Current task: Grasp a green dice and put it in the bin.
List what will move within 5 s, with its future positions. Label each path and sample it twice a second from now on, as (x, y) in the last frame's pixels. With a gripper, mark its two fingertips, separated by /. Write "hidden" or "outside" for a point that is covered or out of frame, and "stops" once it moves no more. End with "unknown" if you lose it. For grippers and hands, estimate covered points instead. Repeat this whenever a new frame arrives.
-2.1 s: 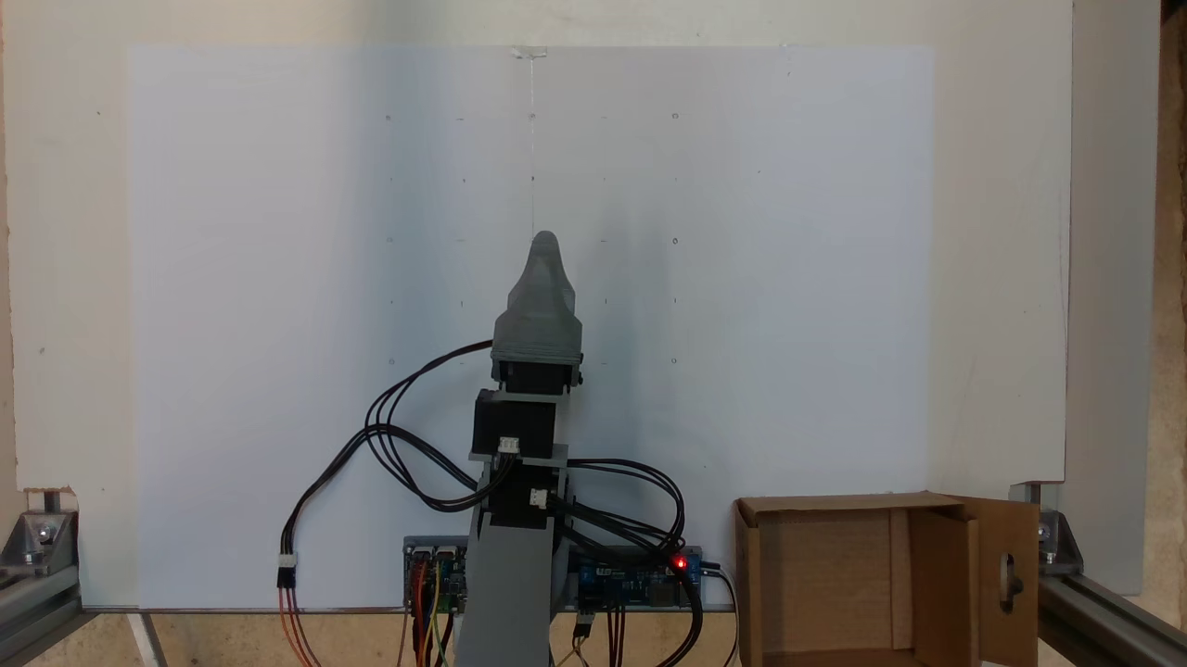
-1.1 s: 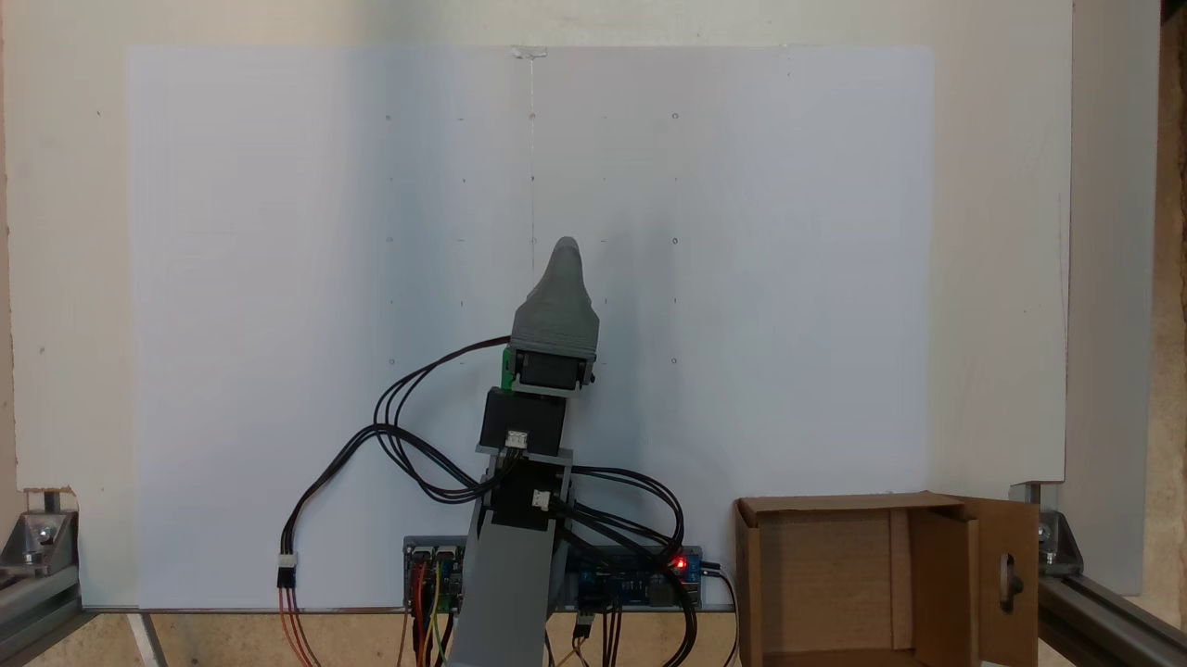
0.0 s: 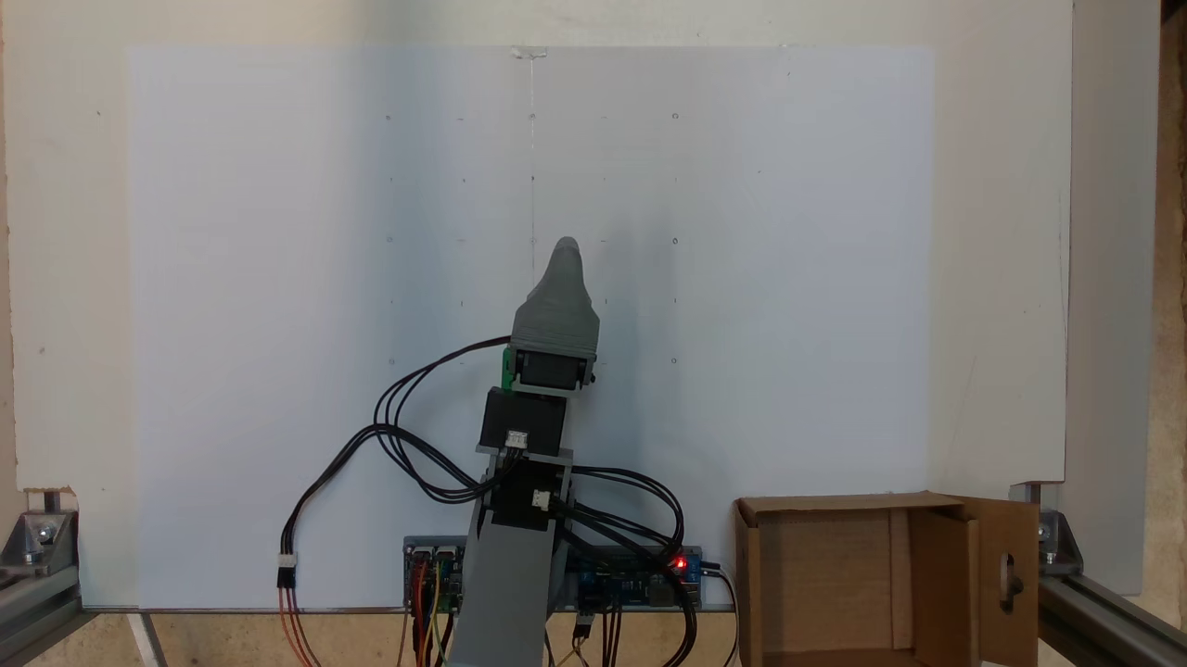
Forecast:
grey robot gripper: (566, 239)/(566, 248) (568, 232)/(567, 243) (569, 224)/(568, 237) (571, 185)/(569, 200) (553, 269)/(551, 283) (534, 317)/(532, 333) (530, 309)/(527, 343) (534, 300)/(527, 366) (540, 313)/(529, 385) stops

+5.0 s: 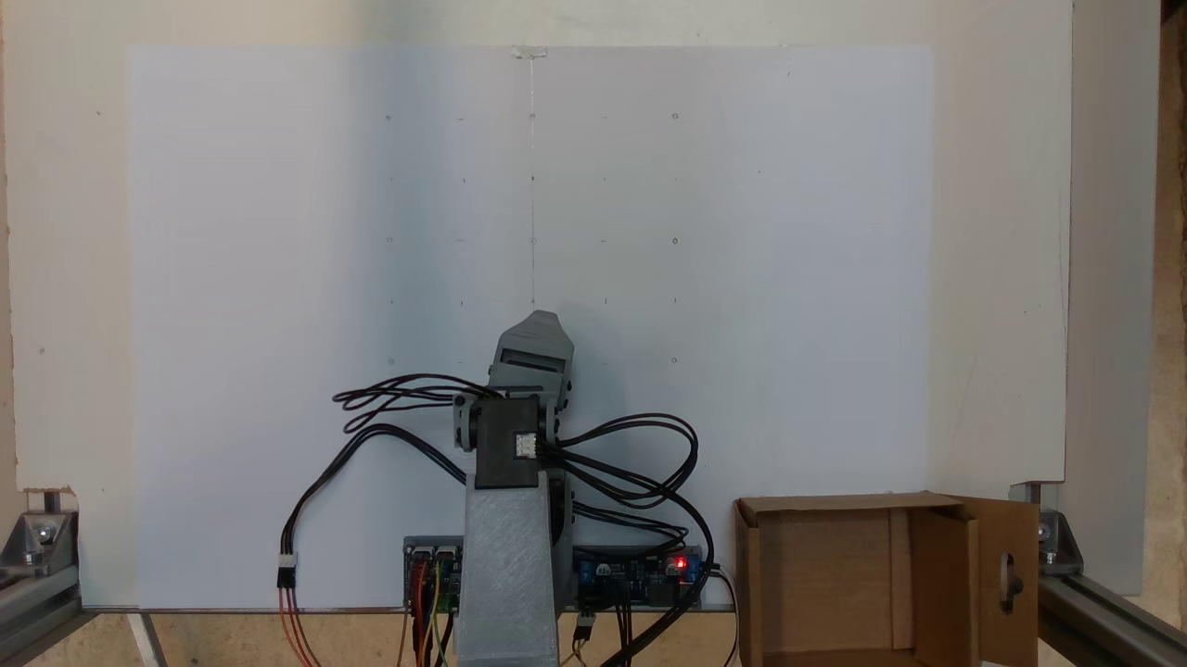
green dice: hidden hidden hidden hidden hidden hidden hidden (784, 461) (802, 510) (831, 591) (875, 565)
grey robot gripper: (543, 311)/(530, 391) (540, 315)/(529, 395) (536, 311)/(527, 395) (530, 317)/(523, 395) (530, 328)/(523, 395) (531, 335)/(523, 390) (532, 294)/(521, 355) (723, 403)/(676, 426) (834, 512)/(770, 510) (861, 597)/(799, 585) (887, 608)/(796, 591)

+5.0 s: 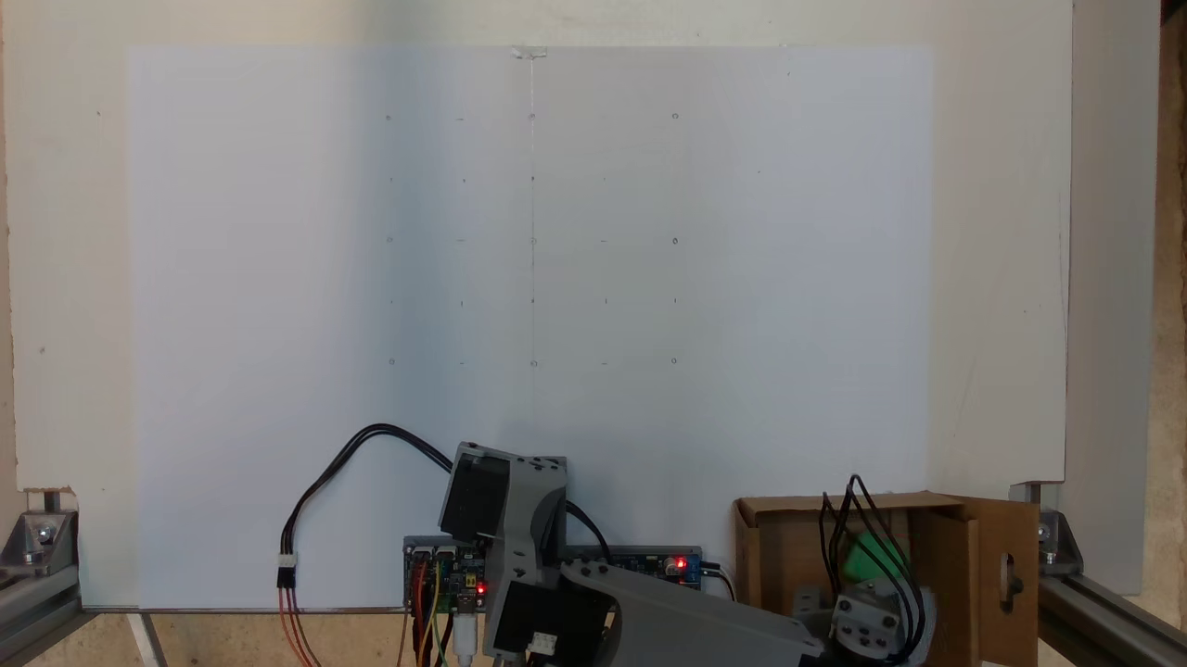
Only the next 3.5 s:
green dice: (875, 565) (864, 593) stops
grey robot gripper: (887, 608)/(796, 591) (926, 352)/(859, 393) (652, 154)/(635, 191) (583, 151)/(578, 179) (565, 196)/(563, 214) (551, 231)/(551, 243) stops

